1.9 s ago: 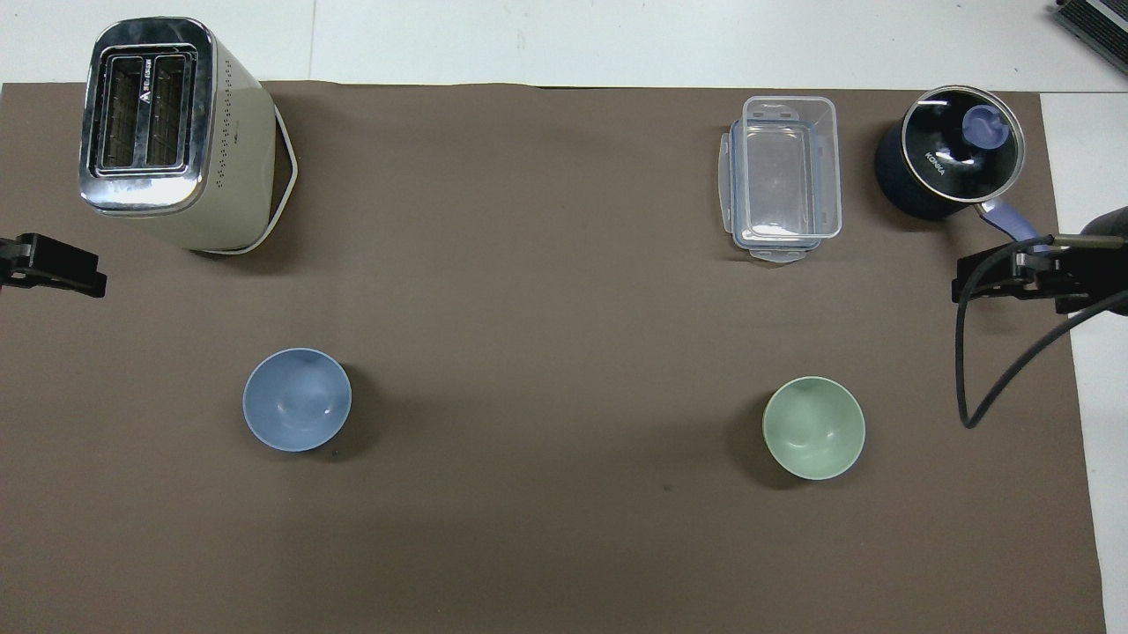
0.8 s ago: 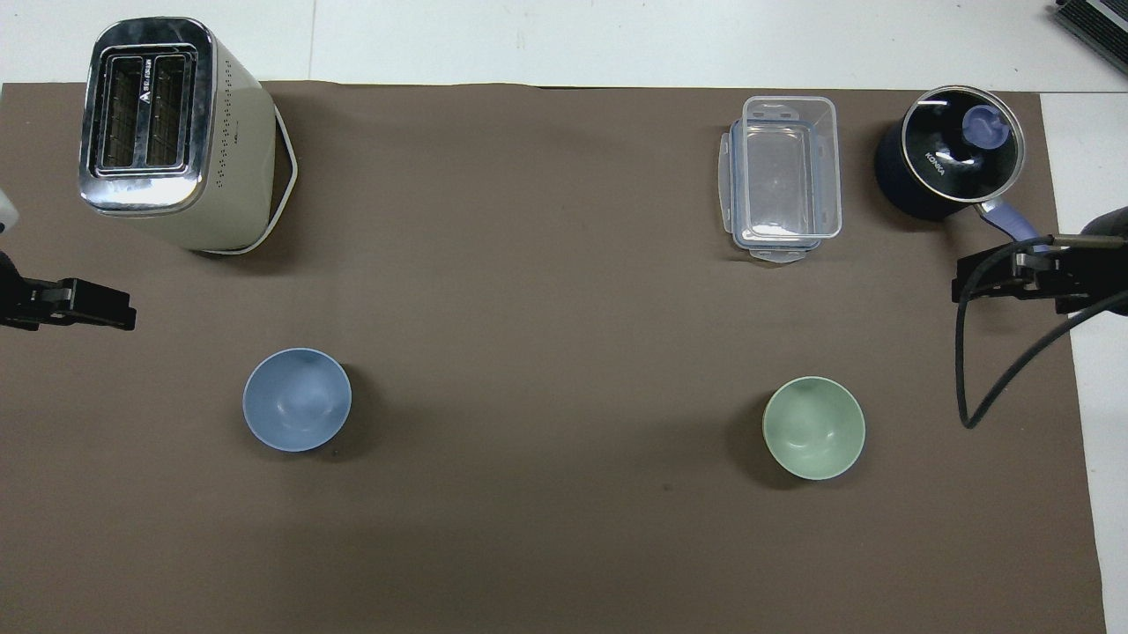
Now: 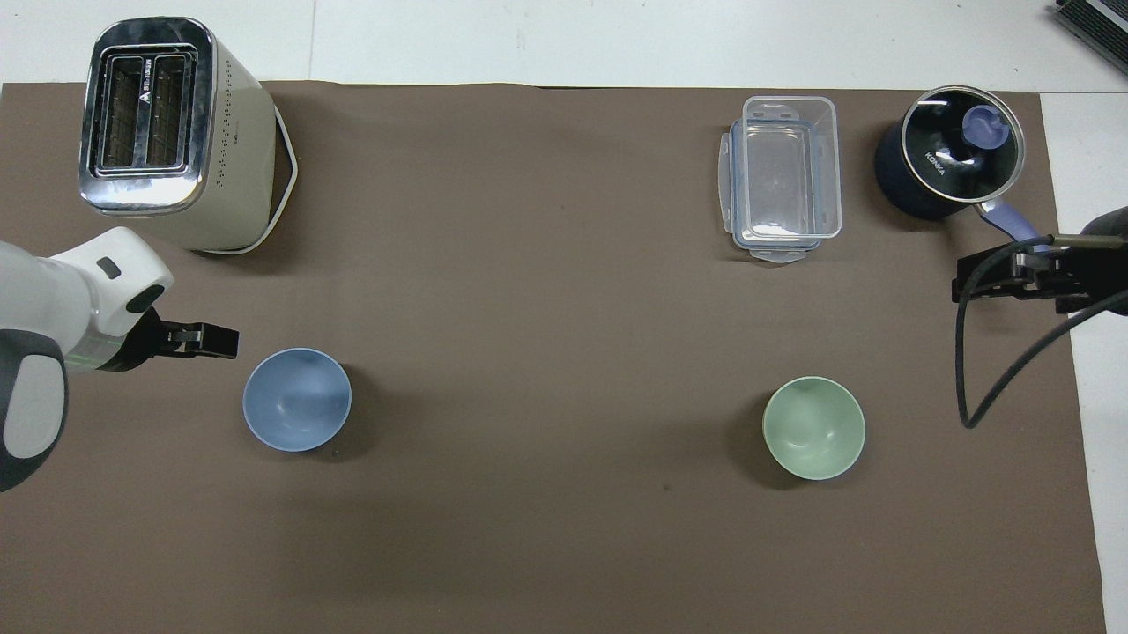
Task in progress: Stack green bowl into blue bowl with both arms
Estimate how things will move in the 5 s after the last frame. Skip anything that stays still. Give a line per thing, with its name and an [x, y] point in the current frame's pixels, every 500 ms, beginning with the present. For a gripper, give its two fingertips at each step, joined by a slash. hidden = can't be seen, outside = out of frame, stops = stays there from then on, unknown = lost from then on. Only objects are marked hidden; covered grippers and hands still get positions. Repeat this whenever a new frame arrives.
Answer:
blue bowl: [296, 400] [296, 400] [296, 400] [319, 400] [314, 398] [289, 378] [289, 367] [324, 368] [409, 386] [491, 404] [505, 424]
robot's left gripper: [226, 346]/[149, 345] [285, 379]/[217, 375] [307, 408]/[243, 405] [289, 403]/[270, 404] [273, 397]/[269, 397] [242, 379]/[238, 379] [224, 364]/[220, 364] [277, 367]/[273, 367] [362, 388]/[358, 388] [449, 401]/[445, 401] [466, 420]/[459, 421]

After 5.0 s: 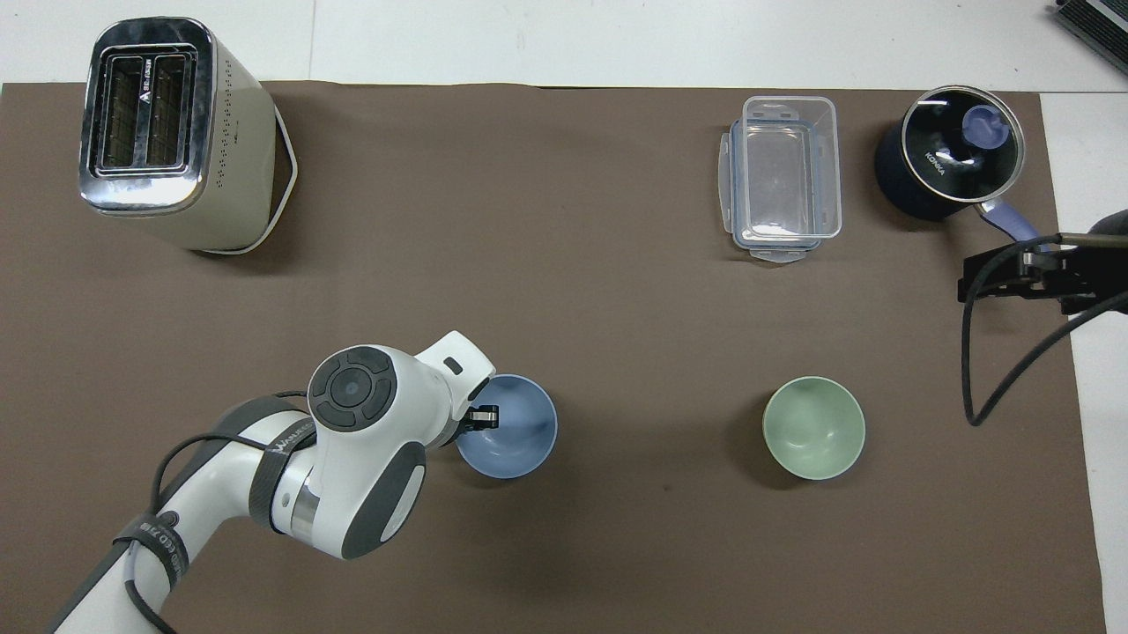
green bowl: [814, 428] [814, 428] [814, 428] [814, 428] [814, 428] [814, 428] [814, 428] [814, 428] [812, 427] [781, 418] [705, 423]
robot's left gripper: [468, 420]/[458, 420] [475, 379]/[411, 386] [371, 326]/[300, 330] [224, 290]/[148, 291] [132, 273]/[44, 275] [92, 277]/outside stops
robot's right gripper: [1064, 301]/[966, 290] [1064, 301]/[966, 290] [1064, 300]/[966, 289] [1051, 309]/[955, 298] [979, 351]/[895, 342] [917, 386]/[846, 379] [891, 409]/[826, 405] [880, 422]/[821, 419] [861, 424]/[836, 423] [844, 416]/[841, 416] [756, 419]/[753, 419]

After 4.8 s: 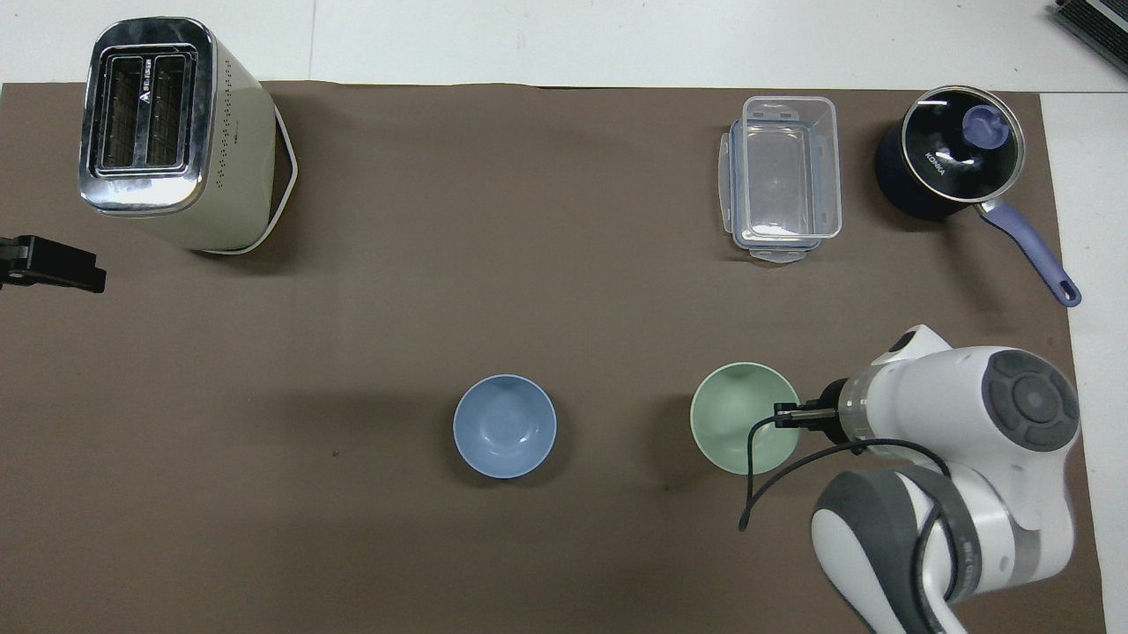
green bowl: [745, 417] [631, 434] [540, 447] [521, 444] [506, 439] [501, 427] stops
robot's right gripper: [795, 416]/[792, 416] [673, 430]/[670, 429] [592, 449]/[589, 448] [578, 444]/[575, 444] [557, 442]/[554, 442] [552, 429]/[549, 429] [557, 426]/[554, 425] [560, 431]/[557, 431] [557, 429]/[554, 429] [565, 430]/[541, 427] [627, 391]/[562, 376]

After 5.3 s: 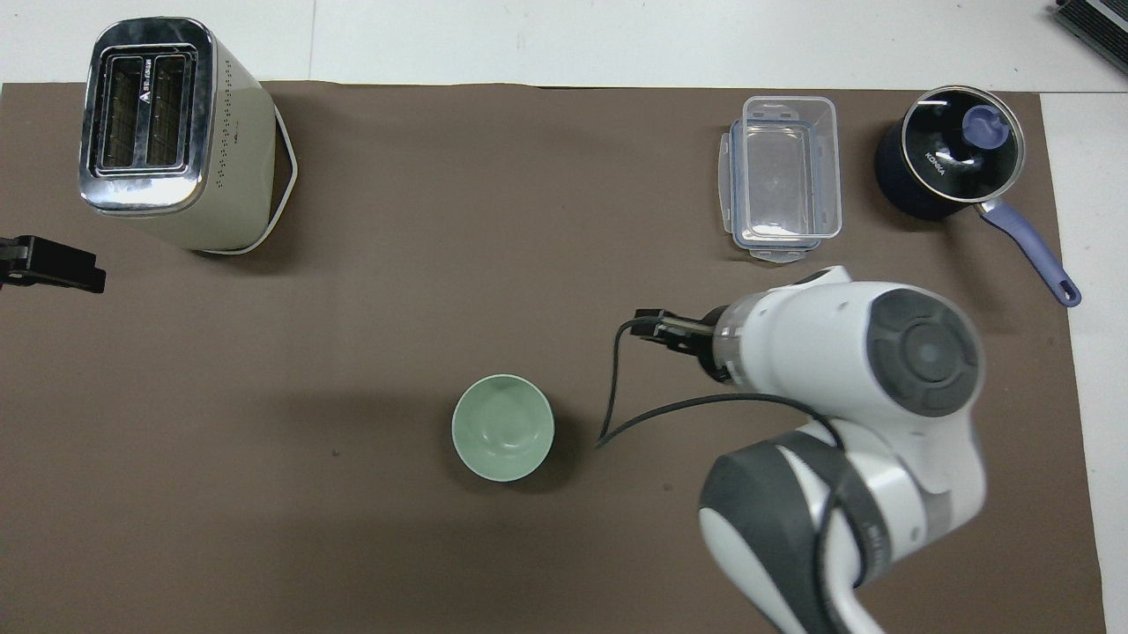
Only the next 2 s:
robot's right gripper: [718, 354]/[648, 332] [939, 292]/[852, 269] [1072, 278]/[966, 257] [1060, 287]/[956, 268] [1059, 309]/[956, 290]

